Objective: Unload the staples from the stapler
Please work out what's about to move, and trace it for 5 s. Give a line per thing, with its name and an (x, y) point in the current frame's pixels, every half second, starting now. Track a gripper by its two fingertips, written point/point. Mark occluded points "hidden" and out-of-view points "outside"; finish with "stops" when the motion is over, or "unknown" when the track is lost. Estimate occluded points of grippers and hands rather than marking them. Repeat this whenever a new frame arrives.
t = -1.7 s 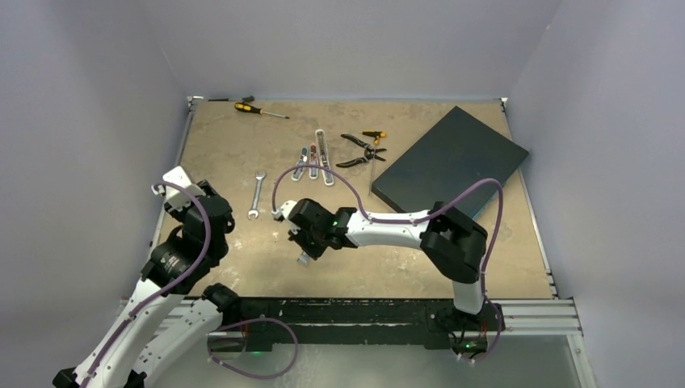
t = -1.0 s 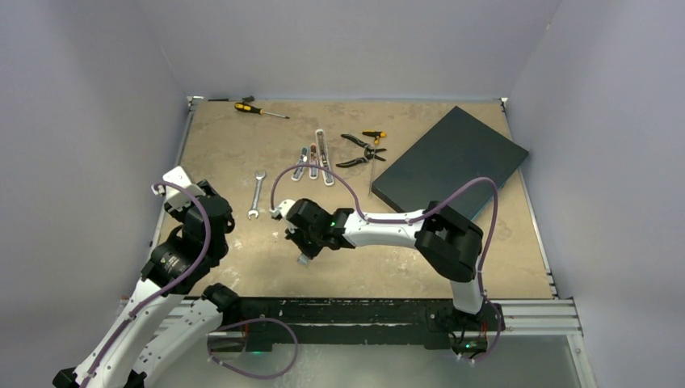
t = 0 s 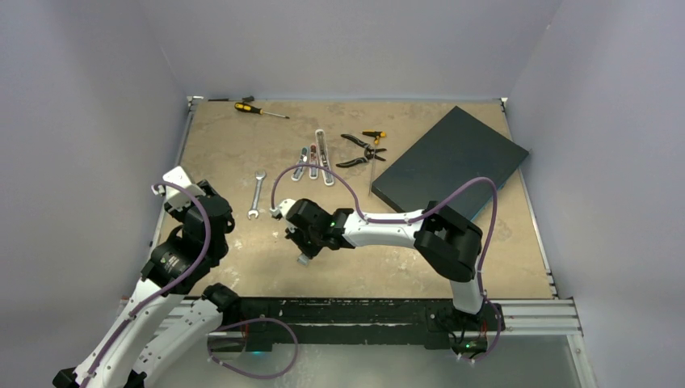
right gripper: (305, 252)/(311, 257) (306, 252)/(312, 258) (307, 253)/(313, 260) (309, 254)/(316, 260) (313, 250)/(319, 255) (327, 236)/(337, 236) (328, 234)/(344, 233) (329, 237)/(347, 235) (330, 239)/(349, 237) (331, 237)/(346, 234) (329, 241)/(343, 233)

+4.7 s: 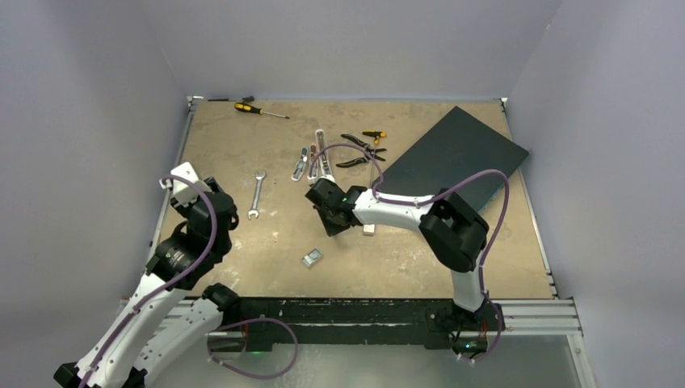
tiny metal staple strip: (339, 238) (339, 238) (339, 238) (339, 238) (339, 238) (338, 238) hidden hidden hidden (330, 186) (326, 183)
left gripper: (211, 179)/(197, 189) (209, 179)/(195, 190) (209, 179)/(195, 190) (209, 179)/(195, 190) (209, 179)/(195, 190) (209, 179)/(195, 190) (216, 174)/(221, 185) (244, 169)/(261, 188) (283, 167)/(297, 199) (314, 167)/(323, 206) (326, 169)/(332, 201)
right gripper: (330, 236)/(345, 230) (329, 246)/(341, 236) (327, 242)/(346, 236) (325, 237)/(351, 236) (328, 239)/(346, 237) (332, 237)/(341, 236) (336, 220)/(343, 221) (337, 200)/(342, 204) (334, 190)/(336, 194) (331, 182)/(332, 187) (327, 180)/(328, 185)

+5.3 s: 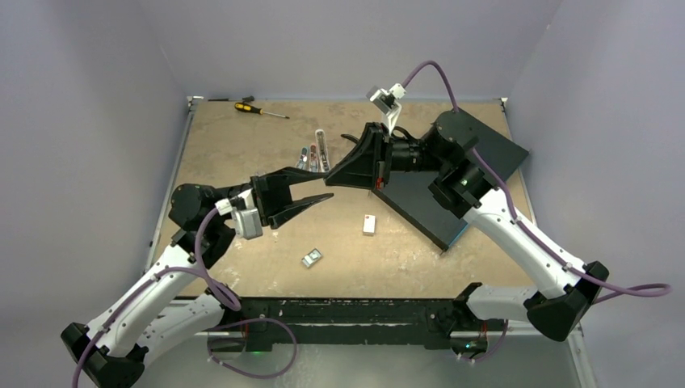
left gripper: (327, 174)/(334, 195) (329, 174)/(333, 190) (329, 173)/(333, 191) (329, 171)/(331, 190) (329, 175)/(329, 187) (328, 174)/(328, 185) (328, 174)/(328, 183) (327, 181)/(327, 189) (322, 189)/(323, 196) (321, 211)/(321, 216) (314, 230)/(311, 234)
right gripper: (324, 179)/(325, 184) (324, 179)/(325, 184) (325, 180)/(326, 186) (327, 180)/(329, 186) (328, 178)/(329, 186) (330, 175)/(329, 188) (330, 169)/(328, 183) (336, 161)/(331, 170) (343, 161)/(336, 166) (357, 170)/(351, 176) (358, 174)/(352, 180)

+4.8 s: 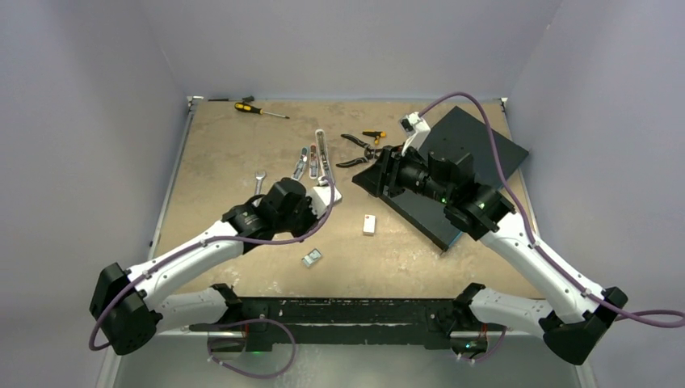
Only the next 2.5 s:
left gripper: (316, 223)/(314, 228) (309, 243)/(305, 245) (316, 251)/(311, 251) (319, 255)/(314, 253) stops
right gripper: (359, 174)/(352, 180) (358, 175)/(351, 181) (385, 161)/(376, 167) (421, 146)/(412, 150) stops

